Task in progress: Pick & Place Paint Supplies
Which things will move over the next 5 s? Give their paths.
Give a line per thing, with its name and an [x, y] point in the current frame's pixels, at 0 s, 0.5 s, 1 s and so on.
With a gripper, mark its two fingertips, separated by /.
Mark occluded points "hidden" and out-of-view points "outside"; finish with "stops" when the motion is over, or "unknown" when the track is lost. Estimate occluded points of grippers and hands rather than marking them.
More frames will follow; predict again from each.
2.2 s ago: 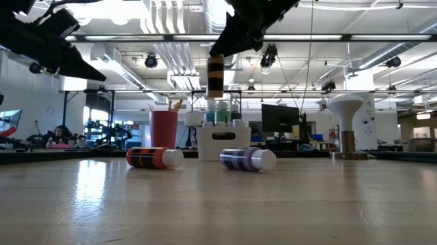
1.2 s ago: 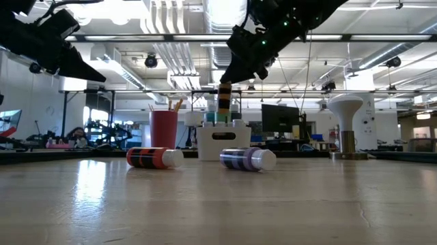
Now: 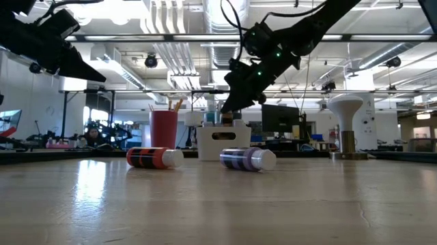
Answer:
tan paint bottle: [226, 125] [226, 140] [226, 140] [226, 140] [226, 140] [226, 140] [226, 140] [226, 140] [226, 140] hidden [226, 140]
purple paint bottle: [247, 159] [247, 159] [247, 159] [247, 159] [247, 159] [247, 159] [247, 159] [247, 159] [249, 159] [258, 159] [266, 159]
robot's right gripper: [222, 110]/[225, 111] [222, 123]/[225, 123] [222, 124]/[226, 124] [224, 121]/[228, 121] [216, 80]/[220, 82] [215, 45]/[216, 41] [240, 60]/[244, 69] [220, 96]/[237, 109] [224, 141]/[243, 147] [230, 163]/[246, 164] [256, 104]/[249, 108]

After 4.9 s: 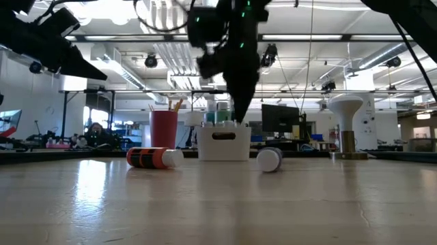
purple paint bottle: [270, 159] [255, 159] [265, 159] [261, 159] [258, 159] [246, 129] [230, 54] [215, 18] [217, 44] stops
robot's left gripper: [106, 84]/[106, 86] [111, 76]/[112, 74] [111, 76]/[113, 72] [111, 76]/[113, 72] [111, 77]/[113, 72] [112, 77]/[114, 72] [124, 56]/[124, 46] [156, 8]/outside [186, 5]/outside [200, 20]/[197, 12] [201, 27]/[197, 20]
robot's right gripper: [238, 119]/[239, 122] [273, 97]/[250, 95] [270, 122]/[243, 117] [281, 145]/[248, 140] [275, 173]/[248, 165] [257, 168]/[249, 165] [240, 57]/[236, 60] [213, 35]/[213, 38] [221, 59]/[222, 60] stops

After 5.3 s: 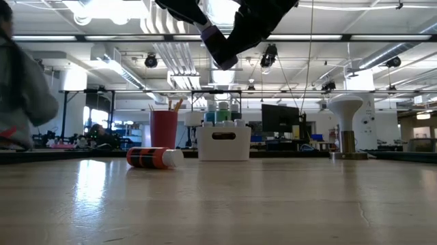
purple paint bottle: [216, 43] [216, 43] [215, 42] [215, 40] [216, 45] [221, 50] [228, 68] [223, 90] [218, 104] [220, 117] [224, 132]
robot's left gripper: [208, 29]/[204, 24] [208, 30]/[205, 26] [208, 30]/[205, 26] [207, 30]/[205, 27] [207, 32]/[206, 29] [211, 39]/[213, 37] [223, 54]/[225, 53] [216, 82]/[219, 82] [213, 94]/[216, 93] [217, 107]/[220, 106] [221, 120]/[224, 120]
robot's right gripper: [220, 57]/[220, 58] [219, 56]/[219, 57] [217, 54]/[217, 55] [217, 54]/[218, 56] [267, 56]/[268, 63] [308, 78]/[309, 81] [327, 87]/[330, 90] [330, 92]/[334, 95] stops

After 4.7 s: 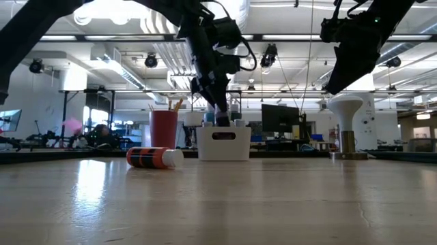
purple paint bottle: [222, 122] [225, 139] stops
robot's left gripper: [219, 111]/[222, 111] [221, 125]/[225, 125] [224, 129]/[228, 129] [222, 124]/[230, 124] [217, 93]/[221, 87] [207, 53]/[199, 47] [167, 57]/[152, 50] [147, 104]/[128, 105] [153, 132]/[132, 138] [150, 145]/[129, 150] [149, 162]/[131, 168]
robot's right gripper: [329, 92]/[332, 94] [328, 92]/[331, 94] [329, 93]/[332, 95] [329, 94]/[333, 96] [330, 94]/[333, 96] [331, 99]/[334, 99] [325, 100]/[329, 101] [322, 97]/[326, 99] [319, 95]/[322, 97] stops

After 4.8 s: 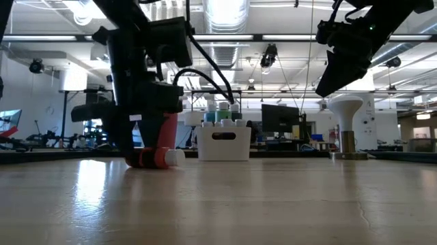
red-orange paint bottle: [155, 158] [161, 157] [200, 115] [242, 59] [251, 25] [252, 9] [253, 0] [253, 0] [257, 4] [267, 14] [277, 23]
robot's left gripper: [151, 156]/[132, 163] [152, 164]/[142, 168] [188, 132]/[183, 132] [236, 79]/[236, 77] [250, 46]/[252, 43] [254, 6]/[256, 1] [255, 3]/outside [255, 5]/outside [255, 3]/outside [251, 13]/[253, 3] [221, 17]/[222, 10]
robot's right gripper: [317, 94]/[321, 96] [310, 89]/[314, 91] [302, 79]/[305, 83] [296, 54]/[293, 60] [282, 23]/[280, 33] outside/[266, 1] outside outside outside outside/[247, 3] [268, 27]/[269, 30]

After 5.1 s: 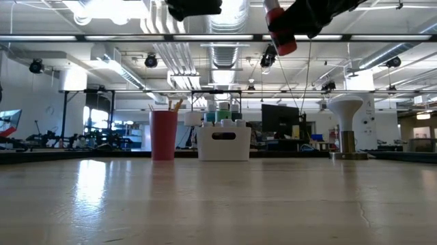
red-orange paint bottle: [279, 25] [282, 31] [283, 33] [283, 33] [280, 29] [266, 31] [257, 35] [256, 35] [257, 36] [245, 48] [230, 62]
robot's left gripper: [220, 13]/[221, 6] [239, 25]/[240, 20] [252, 20]/[253, 15] [261, 18]/[261, 12] [265, 12]/[264, 5] [261, 16]/[260, 8] [248, 27]/[245, 19] [246, 27]/[243, 19] [247, 25]/[245, 21] [246, 25]/[244, 21] [226, 43]/[225, 43]
robot's right gripper: [269, 30]/[269, 33] [271, 33]/[271, 36] [273, 38]/[273, 40] [273, 37]/[273, 40] [268, 28]/[268, 31] [255, 32]/[255, 34] [245, 40]/[245, 42] [245, 40]/[245, 42] [245, 40]/[245, 42] [254, 39]/[253, 42] [276, 50]/[276, 54]

